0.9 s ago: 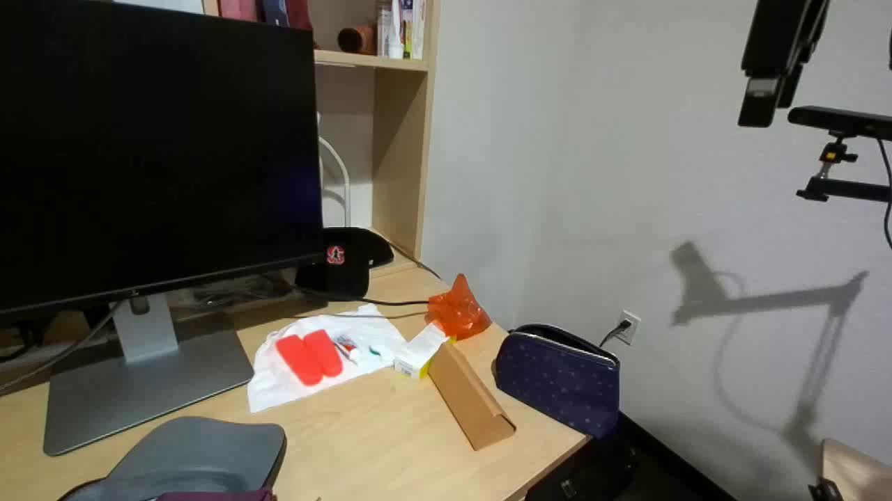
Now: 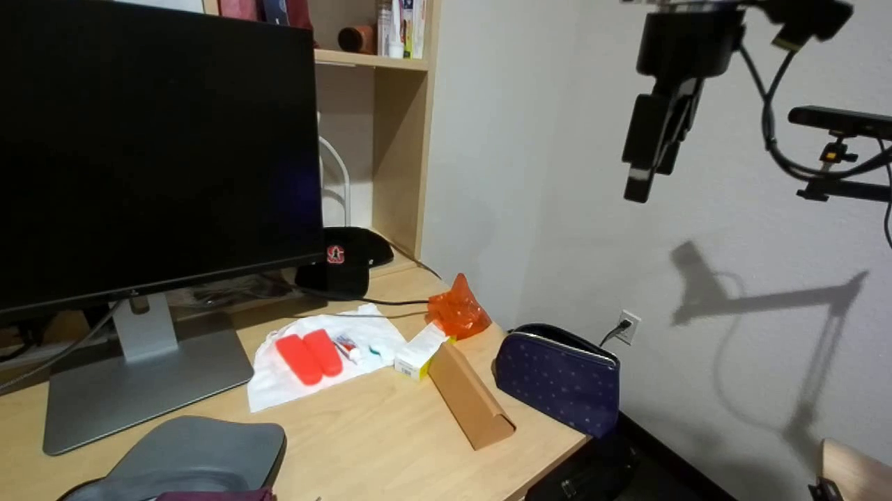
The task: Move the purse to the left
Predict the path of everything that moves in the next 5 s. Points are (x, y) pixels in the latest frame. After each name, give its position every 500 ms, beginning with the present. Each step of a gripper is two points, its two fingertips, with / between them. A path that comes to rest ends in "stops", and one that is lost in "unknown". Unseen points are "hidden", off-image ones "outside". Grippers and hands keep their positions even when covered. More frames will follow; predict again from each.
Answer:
navy star-patterned purse: (557, 380) (557, 380) (557, 380) (557, 380) (557, 380) (557, 380) (558, 372) (559, 361) (559, 333) (546, 287) (511, 288)
gripper: (661, 173)/(636, 199) (644, 180)/(620, 206) (620, 232)/(598, 258) (581, 313)/(562, 338) (565, 352)/(551, 381) (543, 363)/(531, 388) (532, 370)/(526, 380) (534, 365)/(533, 367) (551, 316)/(550, 319) (533, 267)/(534, 271) (493, 278)/(494, 283)

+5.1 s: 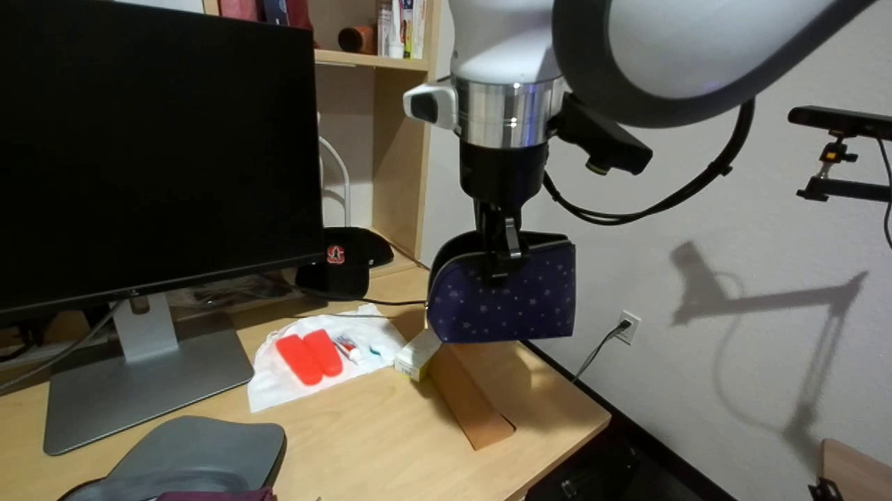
navy star-patterned purse: (502, 288) (480, 289) (386, 295) (359, 329) (331, 362) (324, 380) (329, 387) (340, 389) (351, 386) stops
gripper: (493, 278)/(495, 283) (480, 277)/(482, 282) (380, 286)/(382, 290) (344, 323)/(346, 327) (323, 357)/(325, 361) (320, 375)/(321, 380) (321, 383)/(323, 388) (342, 380)/(343, 385) (349, 384)/(350, 389) (341, 368)/(351, 397) (335, 305)/(350, 356)

